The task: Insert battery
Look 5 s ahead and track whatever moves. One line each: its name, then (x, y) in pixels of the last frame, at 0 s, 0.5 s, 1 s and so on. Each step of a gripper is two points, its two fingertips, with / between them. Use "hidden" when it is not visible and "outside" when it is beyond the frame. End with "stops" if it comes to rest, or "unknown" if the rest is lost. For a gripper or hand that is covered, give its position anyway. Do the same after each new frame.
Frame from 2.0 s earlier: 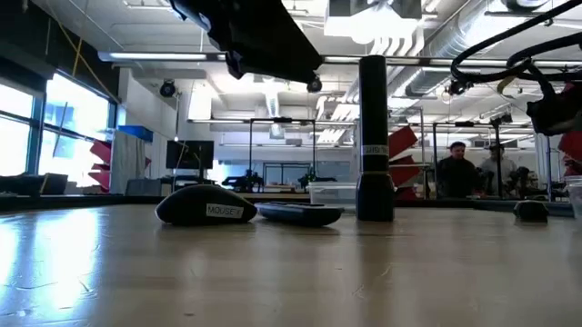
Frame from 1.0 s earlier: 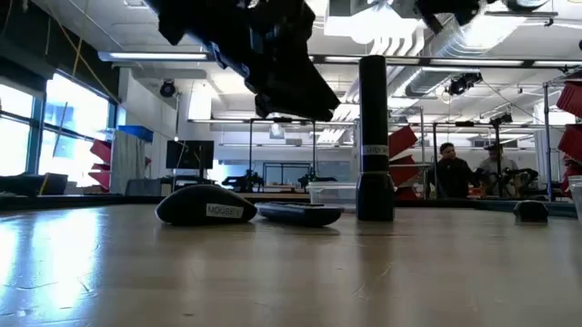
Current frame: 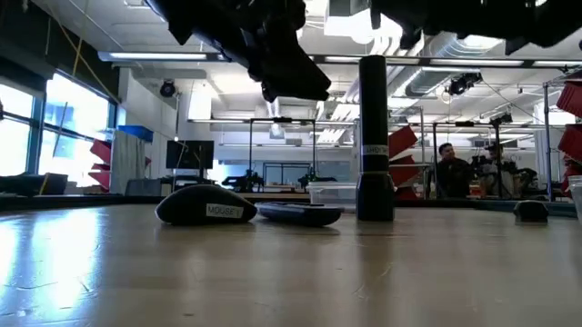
black and copper battery: (376, 15) (372, 28) (370, 38) (373, 40) (374, 41) (373, 49) (373, 55) (374, 57) (375, 58) hidden hidden
right gripper: (371, 3)/(374, 9) (368, 14)/(369, 22) (366, 23)/(366, 31) (368, 24)/(368, 32) (369, 26)/(368, 33) (368, 35)/(367, 41) (367, 40)/(366, 47) (369, 41)/(368, 48) (371, 43)/(370, 49) (368, 52)/(368, 57) (363, 60)/(364, 64)

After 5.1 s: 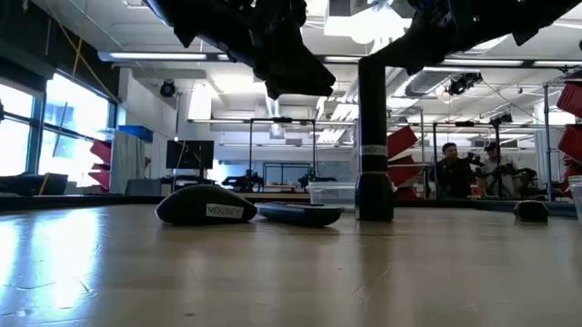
black and copper battery: hidden hidden hidden hidden hidden hidden hidden hidden hidden (540, 98) (466, 50)
round clear plastic tub: (577, 197) (577, 197) (577, 197) (577, 197) (577, 197) (577, 197) (577, 197) (565, 200) (568, 199) stops
left gripper: (334, 80)/(331, 92) (334, 80)/(331, 92) (334, 80)/(331, 92) (324, 58)/(321, 72) (327, 44)/(320, 60) (337, 35)/(326, 54) (320, 20)/(309, 42) (316, 26)/(306, 46) (309, 29)/(302, 52) (299, 94)/(296, 109) (301, 110)/(299, 123)
right gripper: (363, 60)/(364, 64) (365, 53)/(366, 58) (364, 53)/(365, 58) (406, 40)/(411, 43) (458, 58)/(463, 62) (517, 95)/(520, 104) (490, 117)/(496, 123) (568, 203)/(576, 201) (573, 198)/(579, 196) (538, 125)/(545, 121) (455, 40)/(461, 44)

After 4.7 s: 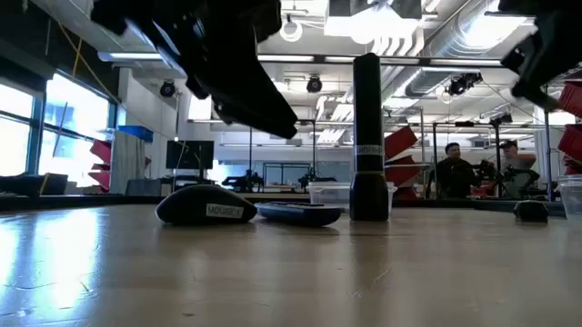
black and copper battery: (540, 98) (436, 31) (376, 2) (354, 5) (372, 175) (377, 217) (376, 218) (375, 218) (373, 219) (371, 220) (368, 223)
black computer mouse: (206, 205) (206, 205) (206, 205) (206, 205) (203, 205) (203, 205) (203, 205) (203, 205) (203, 205) (192, 205) (185, 205)
black remote control: (298, 213) (298, 213) (298, 213) (298, 213) (280, 213) (276, 214) (275, 214) (273, 214) (271, 214) (254, 215) (242, 216)
left gripper: (296, 121)/(294, 134) (304, 102)/(302, 116) (316, 77)/(314, 91) (334, 30)/(331, 45) (344, 19)/(339, 34) (328, 102)/(323, 110) (329, 149)/(324, 153) (336, 181)/(331, 183) (342, 213)/(339, 214) (305, 197)/(306, 195) (231, 166)/(246, 168)
right gripper: (524, 94)/(530, 89) (427, 18)/(432, 25) outside (346, 0)/(352, 0) (354, 0)/(361, 0) (425, 76)/(429, 52) (428, 122)/(432, 99) (411, 154)/(415, 142) (394, 187)/(398, 184) (362, 190)/(374, 190) (340, 198)/(362, 199)

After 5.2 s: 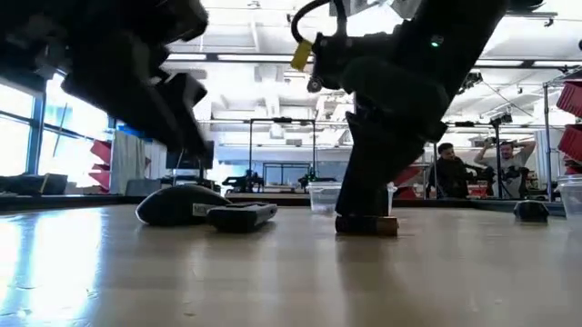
black and copper battery: (366, 225) (371, 227) (372, 228) (370, 229) (360, 94) (369, 12) (370, 11) (362, 26) (361, 34) (360, 41) (360, 48)
left gripper: (178, 149)/(206, 156) (169, 146)/(201, 153) (161, 145)/(196, 153) (160, 142)/(196, 151) (212, 121)/(219, 126) (269, 102)/(267, 109) (296, 95)/(294, 105) (312, 92)/(307, 102) (319, 92)/(313, 101) (324, 92)/(318, 101) (330, 93)/(323, 100)
right gripper: (340, 211)/(366, 212) (365, 234)/(361, 227) (353, 234)/(362, 230) (351, 235)/(360, 231) (334, 92)/(348, 88) outside outside (355, 14)/(356, 22) (353, 20)/(356, 29) (351, 28)/(355, 38) (349, 36)/(355, 47)

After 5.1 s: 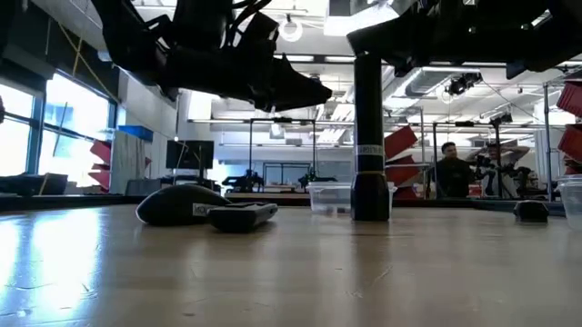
black and copper battery: (360, 49) hidden (270, 213) (270, 213) (262, 213) (258, 213) (286, 91) hidden hidden hidden hidden
left gripper: (331, 93)/(324, 100) (332, 90)/(325, 98) (304, 156)/(298, 154) (255, 180)/(264, 173) (256, 218)/(271, 215) (255, 218)/(264, 216) (277, 95)/(286, 90) outside outside outside outside
right gripper: (348, 37)/(355, 48) (353, 35)/(355, 42) (363, 14)/(365, 20) (396, 15)/(400, 20) (404, 23)/(408, 29) (402, 23)/(406, 28) outside outside outside outside outside

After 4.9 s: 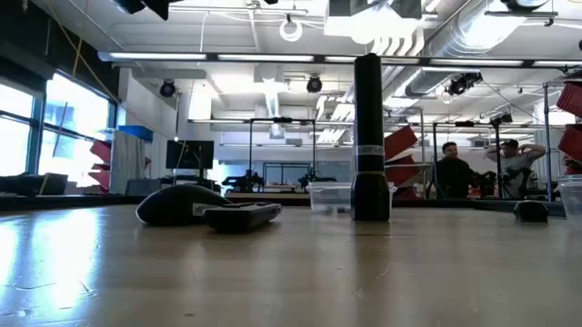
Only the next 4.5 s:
black and copper battery: hidden hidden hidden (366, 36) (366, 41) (366, 41) (363, 43) (366, 47) (368, 49) (372, 60)
left gripper: outside (317, 9)/(314, 5) (325, 49)/(321, 48) (333, 89)/(329, 92) stops
right gripper: outside outside outside (355, 20)/(357, 29) (356, 30)/(356, 38) (356, 29)/(356, 37) (352, 33)/(353, 42) (353, 37)/(354, 46) (354, 40)/(355, 48) (355, 31)/(356, 43)

